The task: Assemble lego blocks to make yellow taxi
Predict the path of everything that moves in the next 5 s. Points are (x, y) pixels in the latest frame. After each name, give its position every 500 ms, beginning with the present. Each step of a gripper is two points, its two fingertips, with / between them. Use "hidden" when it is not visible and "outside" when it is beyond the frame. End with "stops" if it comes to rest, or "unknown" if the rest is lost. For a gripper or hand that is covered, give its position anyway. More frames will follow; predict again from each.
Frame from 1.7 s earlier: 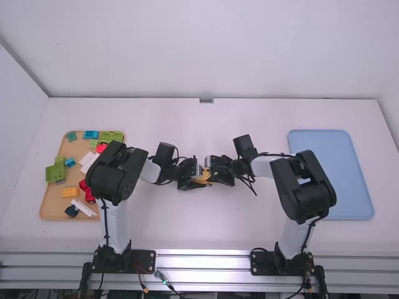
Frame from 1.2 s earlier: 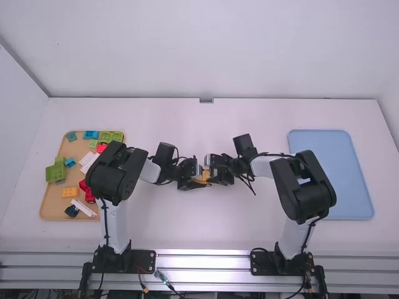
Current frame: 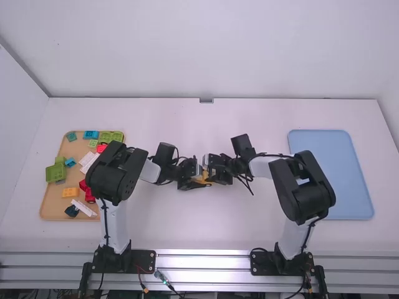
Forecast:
robot's left gripper: (204, 172)/(205, 185) (204, 172)/(205, 185) (204, 172)/(205, 185) (204, 172)/(205, 185) (204, 172)/(205, 185) (204, 172)/(205, 185) (204, 172)/(205, 185) (204, 172)/(205, 185) (204, 169)/(205, 188) (195, 163)/(198, 185) (119, 138)/(140, 140)
robot's right gripper: (206, 179)/(206, 168) (208, 180)/(208, 167) (214, 169)/(214, 169) (211, 173)/(211, 173) (209, 171)/(209, 171) (206, 174)/(206, 174) (204, 175)/(204, 175) (205, 174)/(205, 174) (219, 163)/(227, 141) (221, 159)/(231, 138) (220, 155)/(231, 134)

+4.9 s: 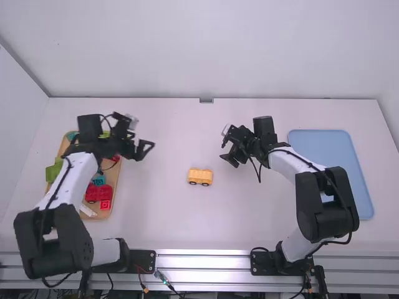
yellow lego roof brick: hidden hidden (70, 192) (70, 192) hidden hidden hidden hidden (175, 163) (172, 174) (174, 172)
robot's left gripper: (139, 136)/(157, 146) (72, 173)/(88, 150) (71, 192)/(81, 172) (70, 200)/(77, 183) (72, 199)/(77, 185) (71, 199)/(74, 191) (70, 196)/(73, 190) (104, 150)/(111, 148) (167, 160)/(170, 166) (168, 172)/(168, 178) (169, 159)/(169, 180)

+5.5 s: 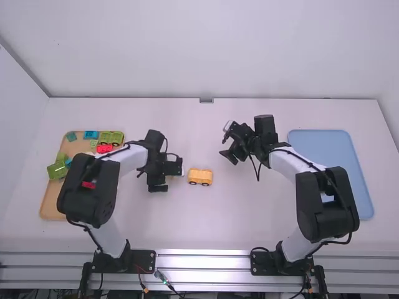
yellow lego roof brick: hidden (174, 171) (174, 171) (174, 171) (174, 172) (176, 171) (173, 169) (183, 169) (189, 171) (194, 172) (195, 173)
robot's left gripper: (163, 168)/(164, 190) (169, 150)/(171, 171) (174, 159)/(171, 178) (176, 167)/(174, 178) (176, 170)/(174, 178) (176, 170)/(175, 176) (174, 168)/(174, 174) (184, 168)/(183, 174) (194, 166)/(193, 172) (196, 170)/(196, 176) (197, 170)/(197, 177)
robot's right gripper: (220, 152)/(232, 132) (219, 152)/(231, 132) (219, 154)/(231, 134) (219, 154)/(231, 134) (219, 153)/(230, 134) (211, 158)/(221, 137) (209, 172)/(214, 149) (203, 186)/(208, 163) (201, 185)/(203, 164) (198, 186)/(200, 171) (198, 185)/(199, 173)

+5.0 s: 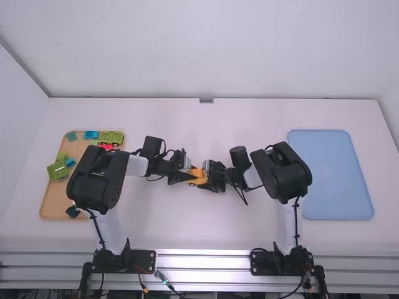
yellow lego car base with wheels: (199, 179) (199, 180) (199, 181) (199, 181) (199, 181) (199, 181) (199, 181) (199, 181) (209, 169) (261, 149) (317, 152)
small yellow lego brick: (206, 176) (206, 178) (206, 178) (206, 178) (206, 178) (206, 178) (206, 178) (206, 178) (216, 167) (231, 151) hidden
yellow lego roof brick: (195, 173) (198, 175) (198, 175) (200, 176) (200, 176) (200, 177) (199, 178) (198, 177) (208, 165) (261, 145) (318, 148)
robot's left gripper: (197, 170)/(197, 177) (200, 173)/(200, 179) (200, 174)/(199, 181) (201, 175)/(201, 181) (201, 175)/(201, 181) (201, 175)/(201, 181) (201, 175)/(200, 184) (198, 169)/(198, 185) (162, 139)/(169, 163) (151, 142)/(161, 163) (144, 135)/(159, 152)
robot's right gripper: (198, 185)/(199, 173) (199, 187)/(199, 174) (198, 187)/(199, 174) (199, 187)/(199, 174) (199, 187)/(199, 174) (199, 187)/(199, 174) (198, 187)/(199, 174) (199, 187)/(199, 174) (198, 184)/(199, 172) (257, 140)/(269, 133) (313, 155)/(327, 157)

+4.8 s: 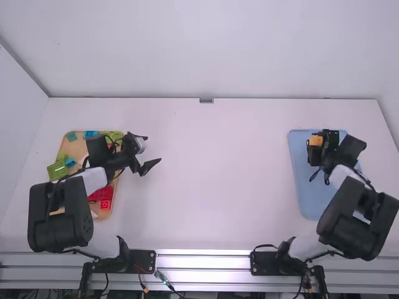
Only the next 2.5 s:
yellow lego car base with wheels: (316, 146) (319, 159) hidden hidden hidden (320, 163)
yellow lego roof brick: (317, 143) (319, 156) hidden hidden hidden (322, 160)
robot's left gripper: (149, 139)/(161, 159) (140, 136)/(157, 147) (139, 132)/(161, 141) (128, 122)/(154, 132) (126, 157)/(145, 160) (128, 176)/(137, 177)
robot's right gripper: (307, 146)/(322, 145) (307, 159)/(331, 164) (306, 143)/(333, 147) (287, 116)/(318, 112) (282, 120)/(305, 118) (285, 148)/(296, 148)

